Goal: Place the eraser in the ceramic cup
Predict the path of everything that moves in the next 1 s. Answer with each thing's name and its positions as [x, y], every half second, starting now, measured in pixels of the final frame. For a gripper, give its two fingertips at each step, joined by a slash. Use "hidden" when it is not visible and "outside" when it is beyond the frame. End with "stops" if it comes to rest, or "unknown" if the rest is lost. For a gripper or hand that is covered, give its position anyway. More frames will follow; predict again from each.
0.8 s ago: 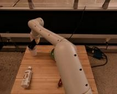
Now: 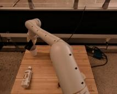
robot's right gripper: [32, 45]/[31, 44] [33, 46]/[30, 45] [37, 47]/[28, 43]

